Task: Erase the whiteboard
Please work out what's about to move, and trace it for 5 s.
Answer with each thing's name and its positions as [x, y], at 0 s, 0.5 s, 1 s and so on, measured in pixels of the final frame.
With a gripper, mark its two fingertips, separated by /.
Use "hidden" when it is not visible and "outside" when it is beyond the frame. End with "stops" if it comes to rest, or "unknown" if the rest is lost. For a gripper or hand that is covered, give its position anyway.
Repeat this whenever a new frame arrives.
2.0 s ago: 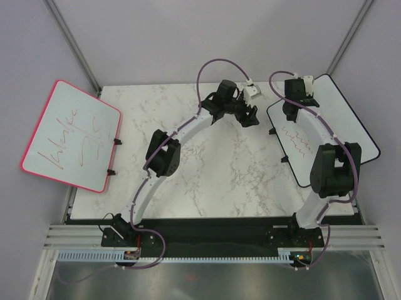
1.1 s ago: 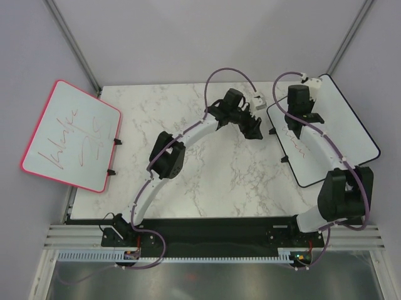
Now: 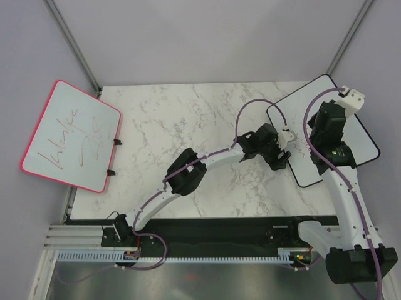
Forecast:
robot's left gripper: [278, 155]/[285, 168] [283, 157]/[288, 165] [286, 162]/[287, 163] [288, 168]/[289, 169] [287, 174]/[288, 176] [286, 176]/[293, 185] [269, 183]/[275, 192] [254, 149]/[261, 158] [265, 145]/[272, 155] [260, 144]/[268, 152] [266, 147]/[268, 149]
robot's right gripper: [324, 113]/[324, 113] [325, 114]/[325, 114] [328, 116]/[328, 116] [328, 119]/[328, 119] [329, 122]/[329, 122] [325, 122]/[325, 122] [324, 122]/[324, 122] [320, 119]/[320, 119] [321, 116]/[321, 116] stops

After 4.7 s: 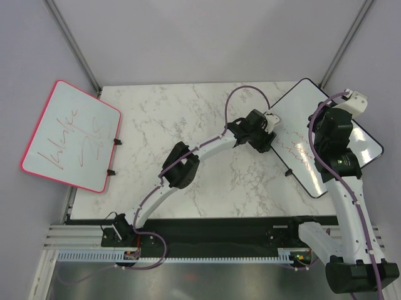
robot's right gripper: [321, 113]/[321, 113] [314, 123]/[314, 123] [308, 144]/[308, 144] [311, 156]/[311, 156] [309, 155]/[309, 155] [313, 163]/[313, 163] [301, 149]/[301, 149] [320, 165]/[320, 165] [306, 153]/[306, 153] [319, 164]/[319, 164] [327, 141]/[327, 141]

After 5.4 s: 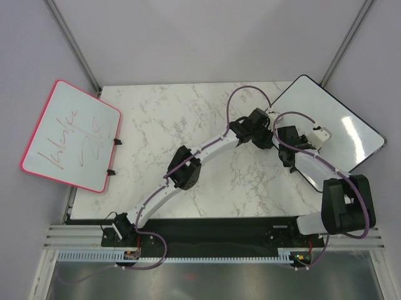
black-framed whiteboard: [319, 132] [319, 129] [318, 127] [317, 125] [314, 121] [313, 120] stops
small black eraser: hidden hidden hidden hidden hidden hidden hidden [263, 149] [250, 181] [241, 207] [242, 207]
robot's right gripper: [311, 156]/[311, 156] [319, 142]/[319, 142] [309, 133]/[309, 133] [308, 134]/[308, 134] [302, 126]/[302, 126] [308, 146]/[308, 146] [298, 123]/[298, 123] [289, 130]/[289, 130] [238, 192]/[238, 192] [237, 202]/[244, 200] [240, 199]/[250, 197]

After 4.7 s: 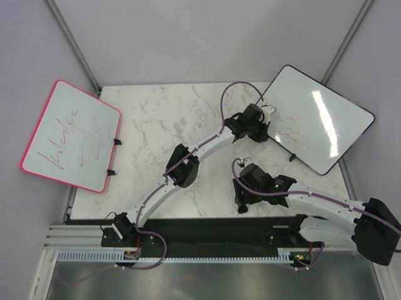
robot's right gripper: [236, 201]/[249, 197] [238, 202]/[248, 200] [240, 203]/[243, 202] [244, 196]/[247, 196] [295, 147]/[298, 148] [283, 128]/[286, 129] [280, 119]/[283, 120] [294, 135]/[297, 136] [285, 130]/[287, 132] [291, 131]/[294, 132] [314, 144]/[317, 146]

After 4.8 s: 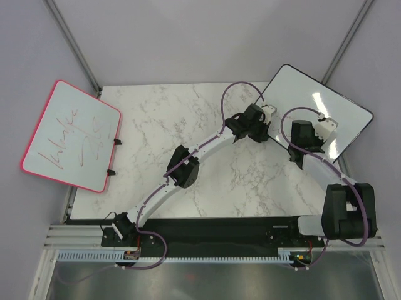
robot's right gripper: [314, 145]/[316, 147] [298, 134]/[300, 136] [320, 151]/[322, 153] [314, 136]/[316, 138] [311, 144]/[313, 146] [318, 143]/[320, 145] [309, 138]/[311, 140] [319, 148]/[321, 150] [312, 143]/[314, 145] [311, 139]/[312, 142] [300, 134]/[301, 136]

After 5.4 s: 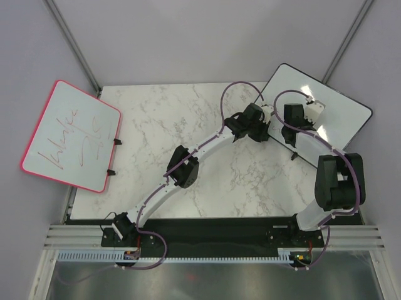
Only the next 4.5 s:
robot's left gripper: [266, 139]/[267, 140] [266, 139]/[267, 140] [266, 139]/[267, 140] [266, 139]/[267, 140] [266, 139]/[267, 140] [266, 139]/[267, 140] [266, 139]/[267, 140] [266, 139]/[267, 140] [265, 139]/[269, 142] [262, 146]/[267, 149]
robot's right gripper: [301, 131]/[303, 132] [287, 104]/[290, 104] [288, 116]/[291, 117] [299, 97]/[301, 98] [294, 117]/[296, 118] [294, 106]/[296, 107] [300, 118]/[302, 119] [293, 115]/[295, 117] [297, 124]/[299, 126] [301, 130]/[303, 132]

